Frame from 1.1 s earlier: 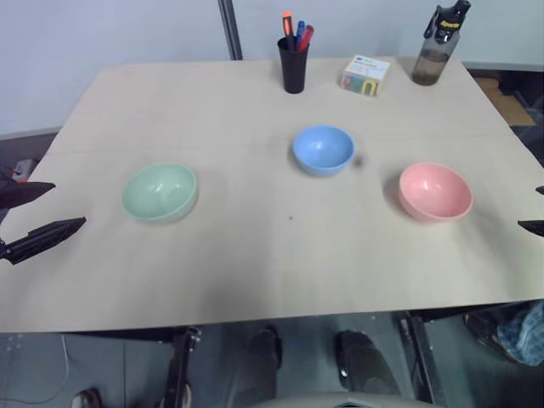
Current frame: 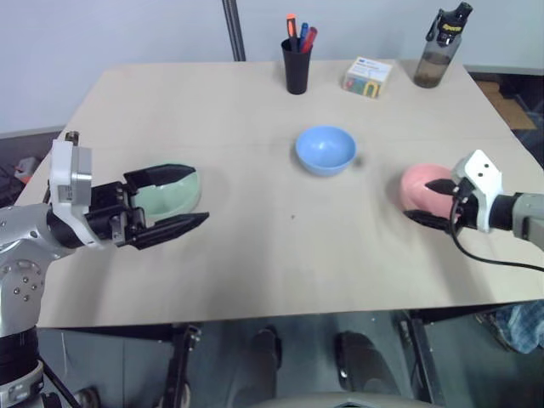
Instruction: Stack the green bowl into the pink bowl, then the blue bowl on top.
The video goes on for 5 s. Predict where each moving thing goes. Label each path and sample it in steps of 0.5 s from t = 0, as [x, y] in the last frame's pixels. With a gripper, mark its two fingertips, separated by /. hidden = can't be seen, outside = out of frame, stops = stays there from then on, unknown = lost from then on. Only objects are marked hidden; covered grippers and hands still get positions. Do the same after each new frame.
pink bowl: [435, 193] [420, 190] [378, 198] [367, 202] [367, 202] [367, 202] [367, 202] [367, 202] [369, 203] [372, 204] [373, 204]
green bowl: [163, 192] [163, 192] [163, 192] [164, 191] [164, 189] [161, 192] [158, 192] [152, 183] [191, 170] [296, 161] [366, 173]
left gripper: [196, 169]/[209, 214] [207, 177]/[220, 222] [206, 179]/[221, 222] [190, 178]/[209, 217] [146, 182]/[173, 203] [147, 189]/[177, 209] [147, 198]/[172, 213] [155, 199]/[160, 205] [192, 191]/[195, 197] [284, 188]/[286, 195] [348, 186]/[346, 202]
right gripper: [424, 184]/[403, 212] [399, 201]/[392, 207] [360, 211]/[354, 223] [345, 201]/[333, 237] [350, 178]/[338, 224] [355, 178]/[343, 224] [357, 179]/[347, 226] [359, 175]/[347, 222] [389, 175]/[373, 219] [463, 189]/[439, 230] [487, 193]/[459, 234]

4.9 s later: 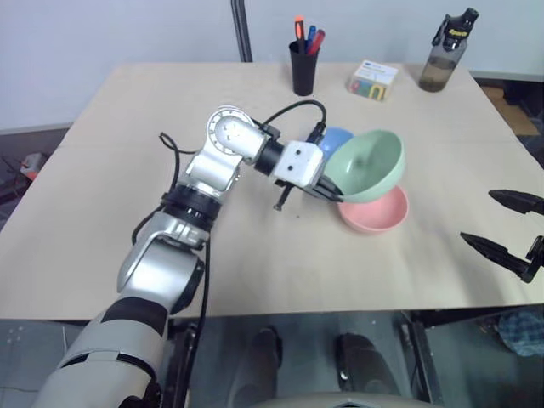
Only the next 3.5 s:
green bowl: [364, 167] [376, 201] [382, 198] [380, 198] [378, 198] [377, 197] [376, 196] [372, 196]
blue bowl: [332, 151] [332, 151] [337, 152] [332, 143] [327, 133] [340, 151] [360, 171] [374, 188]
left gripper: [343, 194]/[343, 201] [371, 157]/[354, 202] [299, 110]/[298, 152] [307, 130]/[304, 154] [314, 150]/[310, 156] [327, 148]/[323, 161] [342, 145]/[338, 166] [314, 145]/[315, 171]
right gripper: [489, 192]/[460, 233] [482, 195]/[455, 237] [435, 176]/[411, 219] [431, 176]/[407, 219] [427, 177]/[402, 218] [438, 182]/[413, 224] [452, 189]/[426, 231] [461, 196]/[434, 239]

